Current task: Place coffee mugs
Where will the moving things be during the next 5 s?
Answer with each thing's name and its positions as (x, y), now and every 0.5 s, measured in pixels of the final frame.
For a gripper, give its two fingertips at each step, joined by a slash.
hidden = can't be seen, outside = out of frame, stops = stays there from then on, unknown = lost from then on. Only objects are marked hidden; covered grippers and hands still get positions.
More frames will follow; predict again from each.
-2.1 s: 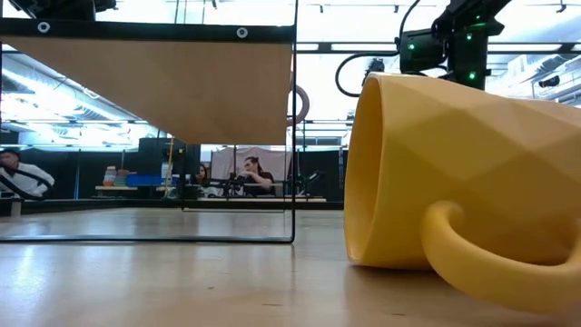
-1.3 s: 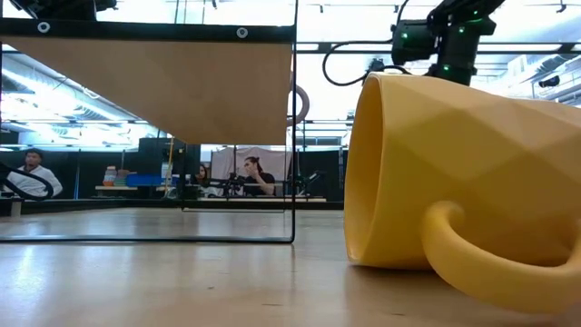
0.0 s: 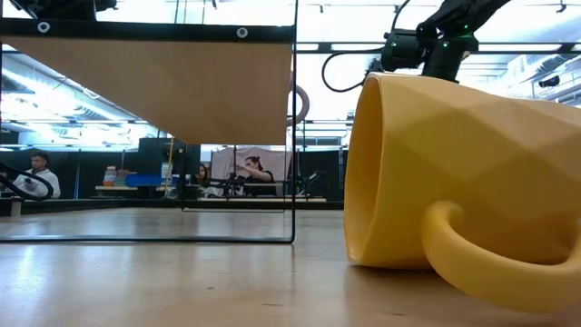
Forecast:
dark teal and brown glazed mug: hidden hidden hidden hidden hidden hidden hidden hidden (438, 89) (418, 48) (357, 33)
robot's right gripper: (401, 154)/(417, 158) (405, 128)/(414, 134) (467, 120)/(457, 122) (467, 143)/(451, 143) (464, 163)/(448, 163) (468, 177)/(454, 177) (462, 179)/(459, 179) (455, 166)/(454, 166) (436, 99)/(436, 101) (416, 25)/(416, 30) outside

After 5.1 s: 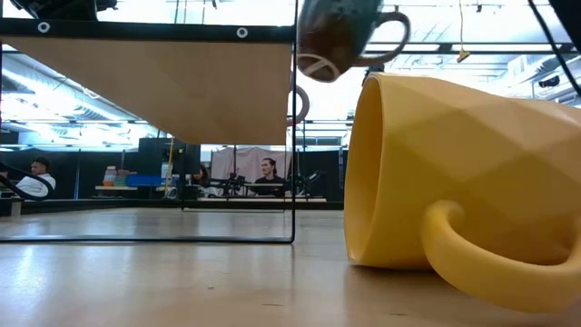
dark teal and brown glazed mug: (343, 32) (314, 38) (293, 38) (287, 41) (289, 45) (291, 48) (294, 50) (296, 49) (299, 49) (321, 40) (330, 37)
robot's left gripper: (125, 72)/(125, 60) (125, 72)/(125, 61) (125, 72)/(125, 60) (125, 72)/(125, 60) (125, 72)/(125, 61) (125, 72)/(125, 60) (125, 72)/(125, 61) (131, 62)/(130, 48) (153, 11)/outside (154, 18)/outside (158, 24)/(152, 1)
robot's right gripper: outside/(341, 1) (309, 12)/(309, 17) (290, 9)/(290, 14) (284, 11)/(284, 17) (286, 27)/(286, 32) (281, 25)/(281, 33) (281, 26)/(281, 34) (290, 31)/(289, 36) (299, 33)/(298, 37) (339, 21)/(336, 25) (340, 14)/(337, 20)

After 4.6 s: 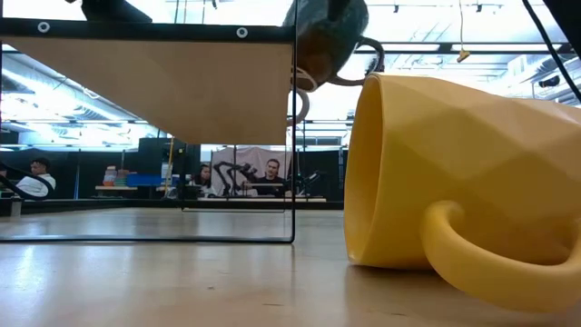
dark teal and brown glazed mug: (327, 38) (330, 36) (336, 31) (374, 107) hidden hidden hidden hidden hidden hidden hidden
robot's right gripper: (338, 18)/(335, 22) (340, 14)/(337, 19) (346, 13)/(344, 18) (385, 85)/(384, 87) (398, 138)/(397, 140) (412, 158)/(411, 160) (413, 163)/(412, 165) (413, 159)/(410, 165) (411, 132)/(407, 139) (435, 104)/(430, 109) (443, 145)/(438, 147)

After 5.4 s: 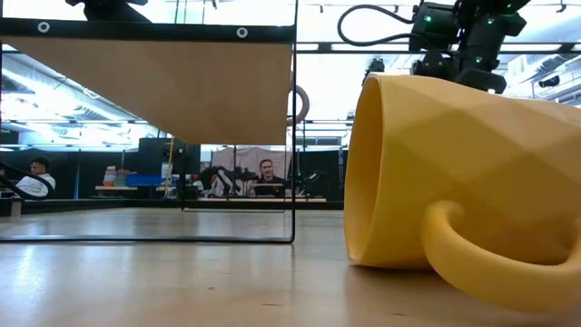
dark teal and brown glazed mug: hidden hidden hidden hidden hidden (377, 156) (369, 124) (356, 71) (336, 18) (292, 16) (271, 33)
robot's right gripper: (441, 147)/(436, 150) (446, 157)/(440, 159) (439, 164)/(436, 165) (439, 163)/(437, 165) (438, 162)/(437, 164) (425, 151)/(424, 153) (399, 111)/(399, 114) (389, 55)/(388, 60) (381, 4)/(379, 13) (341, 6)/(339, 15) (317, 27)/(316, 34)

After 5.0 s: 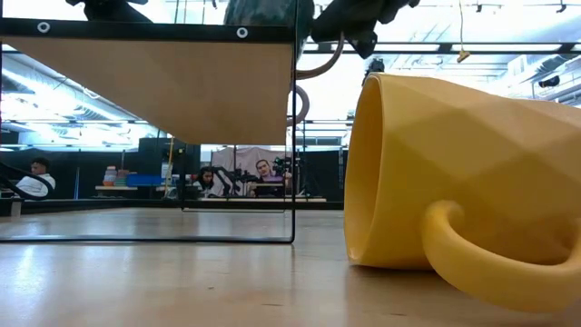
dark teal and brown glazed mug: (271, 33) (271, 39) (267, 39) (261, 36) (250, 38) stops
robot's left gripper: (158, 26)/(152, 3) (158, 26)/(152, 3) (158, 26)/(152, 3) (158, 26)/(152, 3) (158, 26)/(152, 3) (154, 24)/outside (13, 7)/outside outside outside outside outside
robot's right gripper: (317, 27)/(316, 34) (313, 38)/(313, 46) (308, 30)/(308, 39) (305, 17)/(304, 33) (293, 14)/(293, 36) (301, 0)/(300, 21) outside/(348, 1) outside/(356, 9) stops

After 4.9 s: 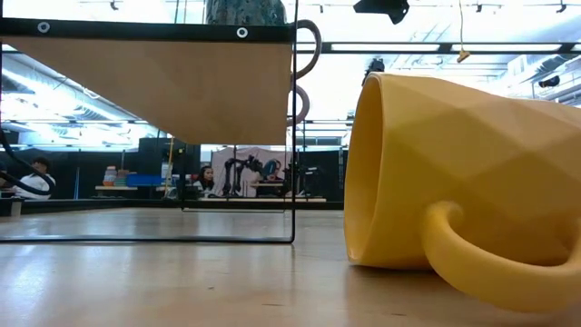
light blue mug: hidden hidden hidden (2, 161) (5, 161) (11, 173) (12, 173) (21, 173) (21, 173) (23, 173) (26, 173)

